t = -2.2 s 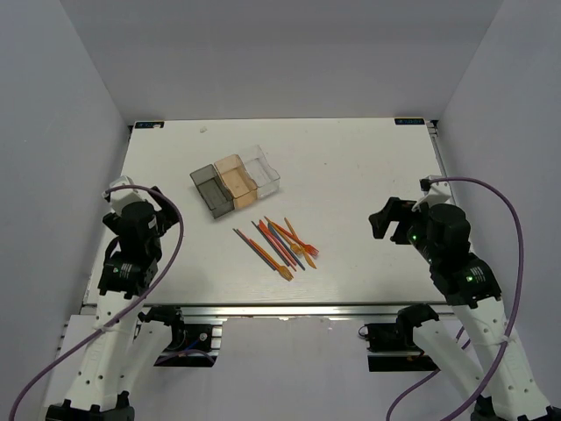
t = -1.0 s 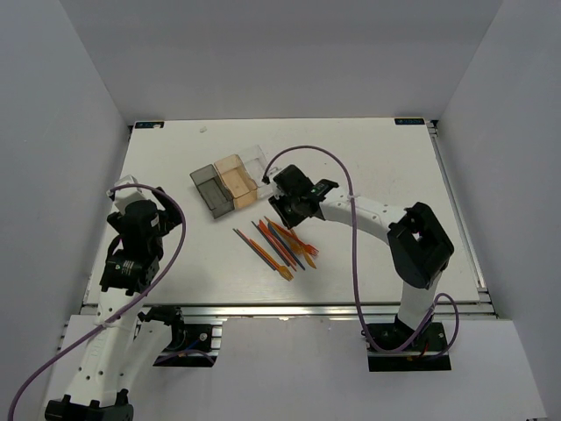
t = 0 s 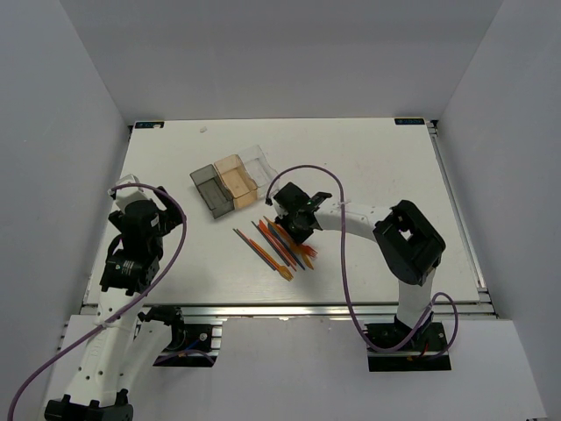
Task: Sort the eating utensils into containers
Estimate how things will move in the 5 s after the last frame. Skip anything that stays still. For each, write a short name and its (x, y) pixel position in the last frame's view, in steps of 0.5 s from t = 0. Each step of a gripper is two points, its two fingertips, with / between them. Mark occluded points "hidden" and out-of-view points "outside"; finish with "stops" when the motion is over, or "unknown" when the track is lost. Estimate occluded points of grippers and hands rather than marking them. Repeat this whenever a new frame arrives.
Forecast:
red fork: (295, 239) (294, 233) (273, 172) (258, 151) (254, 160) (254, 168) stops
orange fork: (284, 237) (284, 237) (284, 237) (284, 237) (284, 237) (284, 237) (284, 237) (284, 237) (284, 236) (278, 222) (264, 177)
robot's right gripper: (295, 242)/(297, 240) (295, 235)/(295, 235) (267, 158)/(267, 158) (256, 152)/(256, 152) (256, 161)/(256, 161) (254, 165)/(260, 162) (263, 201)/(268, 197) (282, 231)/(286, 228) (285, 239)/(288, 237) (286, 237)/(286, 237) (261, 177)/(261, 176)

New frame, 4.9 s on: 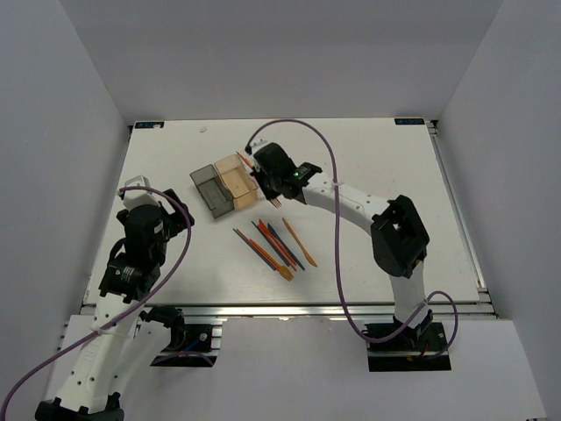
orange fork: (265, 184) (261, 155) (258, 166) stops
orange fork: (272, 261) (272, 261) (272, 261) (272, 261) (272, 261) (274, 261) (278, 263) (274, 254) (262, 233) (248, 173) (249, 160)
robot's right gripper: (267, 190)/(267, 189) (263, 161)/(264, 161) (256, 169)/(265, 164) (265, 213)/(269, 210) (276, 260)/(278, 258) (277, 267)/(279, 264) (278, 266)/(279, 265) (279, 266)/(280, 266) (265, 232)/(265, 232) (249, 161)/(249, 161) (254, 162)/(254, 162)

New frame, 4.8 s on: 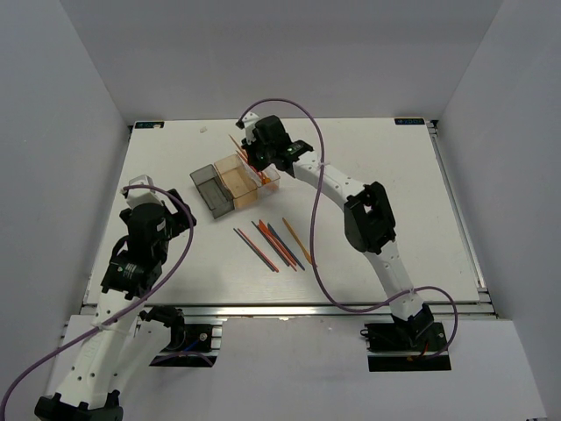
orange fork: (247, 158) (252, 163) (257, 166) stops
orange knife: (300, 243) (300, 243) (300, 243) (300, 243) (300, 243) (300, 243) (289, 226) (263, 194) (228, 157) (231, 173) (232, 179)
robot's right gripper: (250, 162)/(250, 162) (254, 165)/(255, 165) (252, 169)/(263, 161) (282, 179)/(289, 175) (296, 238)/(302, 234) (290, 234)/(293, 232) (290, 226)/(290, 226) (237, 161)/(237, 161) (221, 146)/(221, 146) (224, 167)/(233, 159) (245, 157)/(249, 154)

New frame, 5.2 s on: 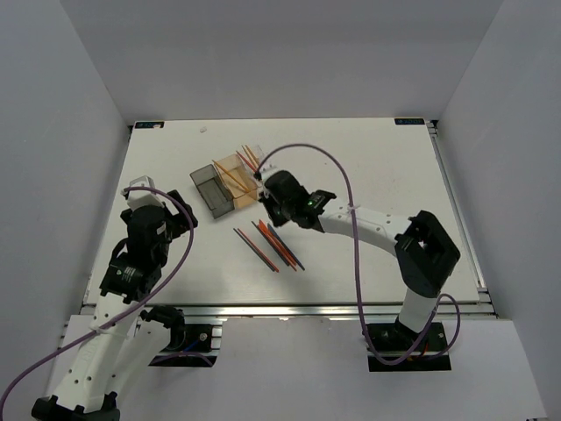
blue knife: (286, 246) (286, 246) (286, 246) (288, 244) (286, 235) (275, 233) (275, 233) (276, 233) (278, 233) (273, 214) (261, 172)
robot's right gripper: (270, 215)/(271, 214) (283, 238)/(283, 238) (281, 243)/(283, 241) (285, 243)/(285, 243) (285, 219)/(285, 219) (255, 171)/(260, 168) (273, 228)/(278, 224) (277, 238)/(281, 234) (285, 242)/(286, 242) (295, 237)/(295, 237) (280, 195)/(280, 195)

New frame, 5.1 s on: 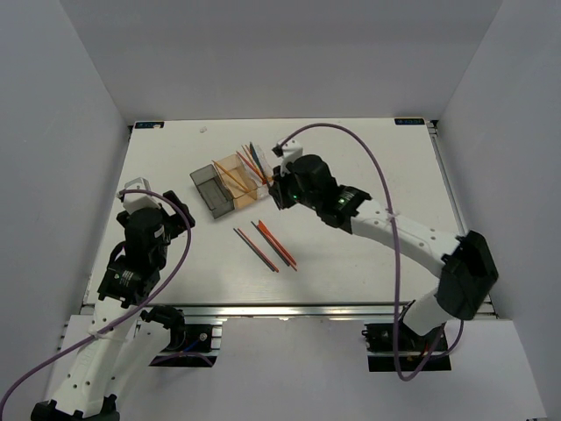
blue knife: (259, 166) (227, 154) (226, 158) (230, 164) (237, 171) stops
red knife: (277, 241) (277, 241) (277, 241) (277, 241) (277, 241) (277, 241) (277, 241) (277, 241) (269, 220) (241, 159) (232, 158)
robot's right gripper: (271, 190)/(271, 190) (239, 172)/(239, 172) (233, 169)/(233, 169) (241, 178)/(242, 178) (241, 178)/(248, 174) (270, 242)/(273, 239) (281, 249)/(283, 248) (281, 248)/(284, 246) (291, 235)/(291, 235) (246, 169)/(246, 169) (234, 171)/(234, 171)

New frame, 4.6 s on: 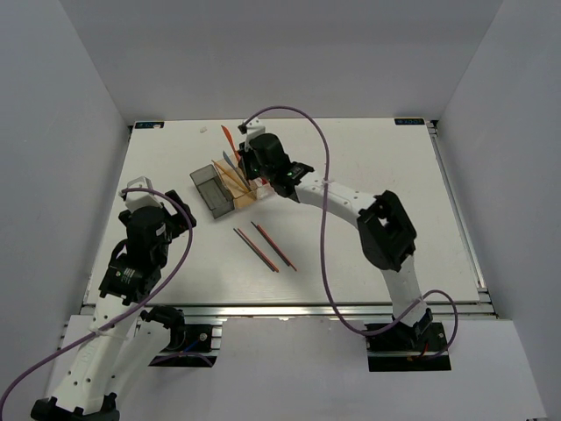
red knife: (234, 150) (231, 161) (232, 172) stops
blue chopstick: (253, 250) (253, 250) (253, 250) (253, 250) (253, 250) (252, 251) (252, 251) (252, 251) (252, 251) (250, 252) (239, 256)
blue chopstick: (270, 244) (270, 244) (270, 244) (270, 244) (270, 244) (263, 249) stops
red chopstick: (276, 247) (276, 247) (276, 247) (276, 247) (276, 247) (268, 252) stops
robot's right gripper: (240, 164)/(240, 164) (235, 173)/(235, 173) (233, 174)/(237, 172) (261, 204)/(269, 199) (278, 243)/(279, 242) (270, 240)/(274, 238) (266, 244)/(269, 241) (239, 249)/(242, 246) (246, 254)/(249, 251) (250, 256)/(253, 254) (241, 259)/(241, 259)

